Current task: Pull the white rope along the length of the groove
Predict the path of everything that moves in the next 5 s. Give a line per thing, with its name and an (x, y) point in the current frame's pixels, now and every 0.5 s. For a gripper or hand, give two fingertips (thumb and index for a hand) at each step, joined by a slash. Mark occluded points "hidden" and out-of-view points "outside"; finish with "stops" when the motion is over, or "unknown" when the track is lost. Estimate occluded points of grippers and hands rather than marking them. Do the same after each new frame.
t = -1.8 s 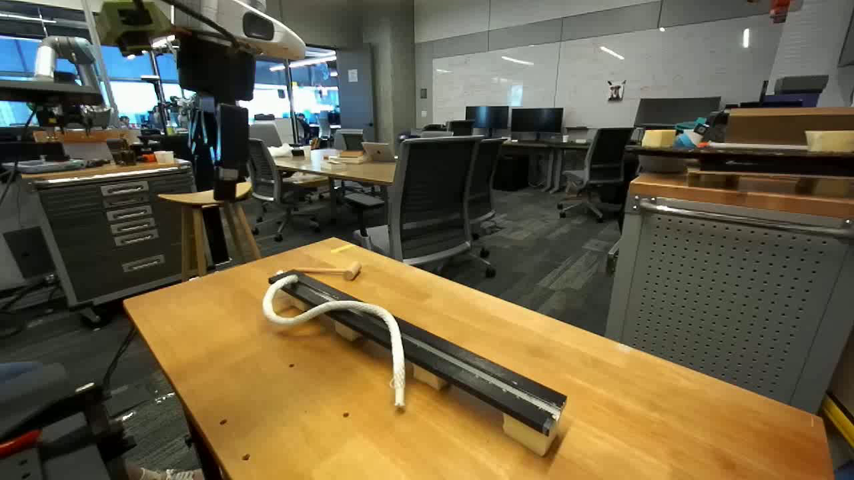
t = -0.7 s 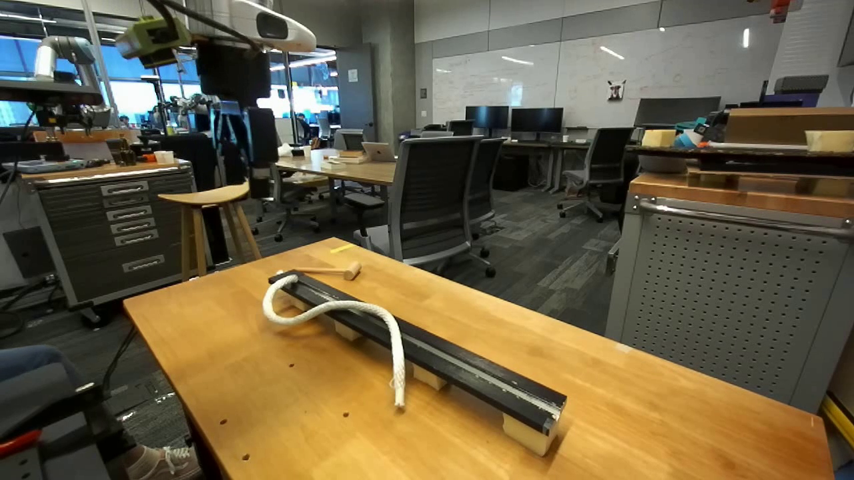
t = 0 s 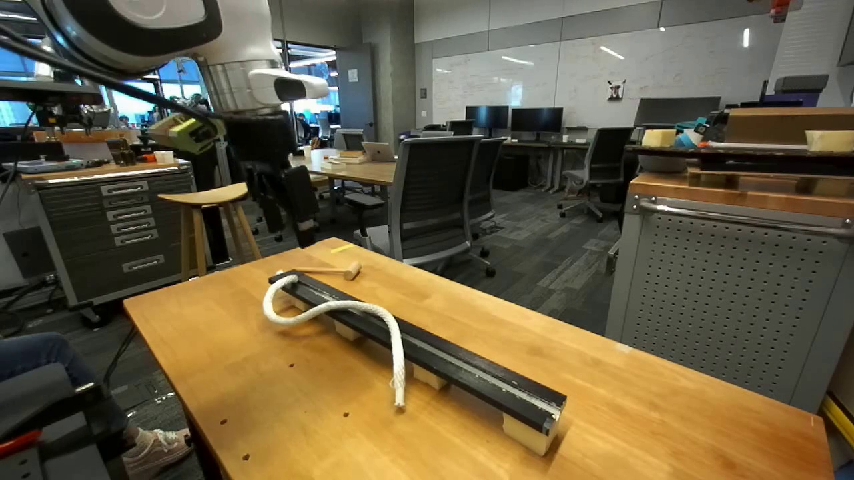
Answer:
human hand: outside outside outside outside (4, 267)/(19, 272) (2, 272)/(12, 277) (1, 277)/(7, 282) (5, 279)/(19, 285) (8, 278)/(27, 287) (11, 277)/(31, 292) outside
gripper: (308, 245)/(279, 232) (323, 289)/(293, 271) (325, 291)/(295, 272) (327, 328)/(299, 303) (347, 338)/(320, 311) (370, 384)/(342, 353) (401, 419)/(365, 395) (405, 392)/(370, 375) (404, 388)/(385, 379) (407, 385)/(398, 380) (399, 392)/(396, 389)

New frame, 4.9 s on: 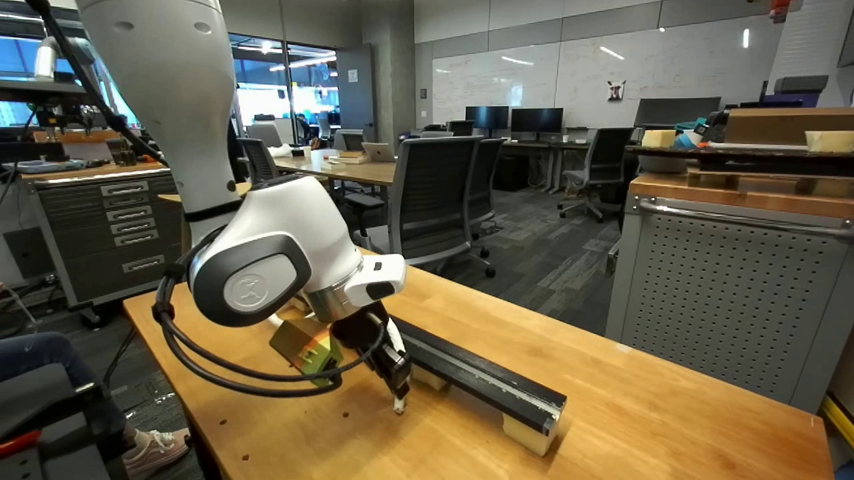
white rope: (342, 317) (338, 319) (340, 323) (353, 327) (358, 316) (351, 316) (348, 315) (367, 308) (386, 301) (403, 295) (398, 307)
human hand: outside outside (29, 209)/(49, 225) (67, 214)/(84, 226) (83, 217)/(98, 232) (57, 208)/(75, 232) outside outside outside outside outside
gripper: (402, 391)/(398, 389) (378, 398)/(374, 395) (390, 376)/(386, 374) (432, 343)/(428, 342) (452, 293)/(448, 293) (437, 295)/(434, 295) (434, 292)/(431, 292) (434, 292)/(431, 292) (473, 300)/(468, 301) (510, 303)/(504, 305) (493, 320)/(487, 323)

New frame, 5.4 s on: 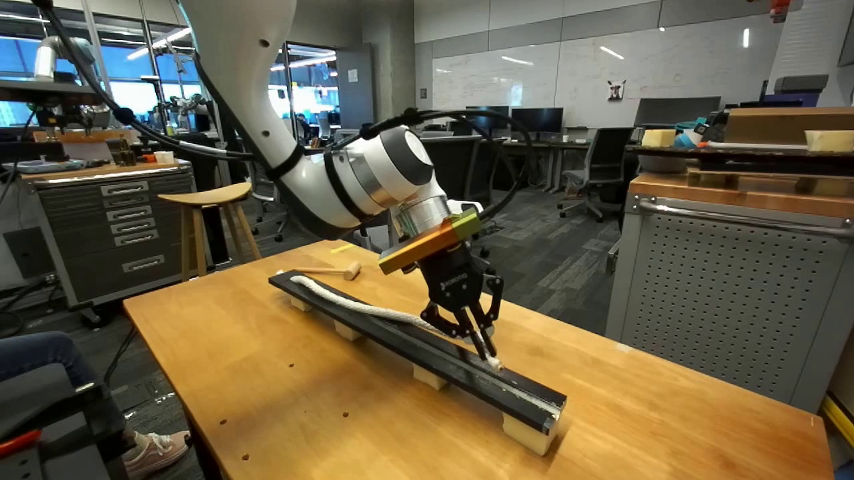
white rope: (394, 316) (407, 322) (416, 325) (416, 333) (419, 335) stops
gripper: (493, 353)/(487, 355) (523, 358)/(517, 361) (529, 361)/(523, 364) (523, 380)/(516, 383) (531, 383)/(526, 387) (535, 379)/(530, 383) (532, 387)/(527, 391) (534, 386)/(528, 391) (533, 388)/(528, 393) (533, 389)/(528, 394) (557, 374)/(526, 404)

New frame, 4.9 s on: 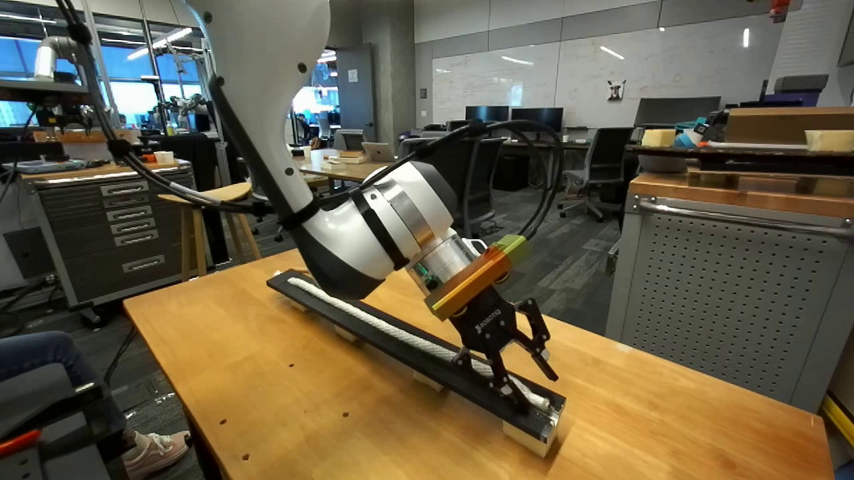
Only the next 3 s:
gripper: (551, 378)/(527, 401) (568, 363)/(521, 408) (574, 354)/(527, 399) (589, 317)/(539, 362) (577, 303)/(515, 337) (532, 293)/(473, 308) (488, 277)/(442, 275)

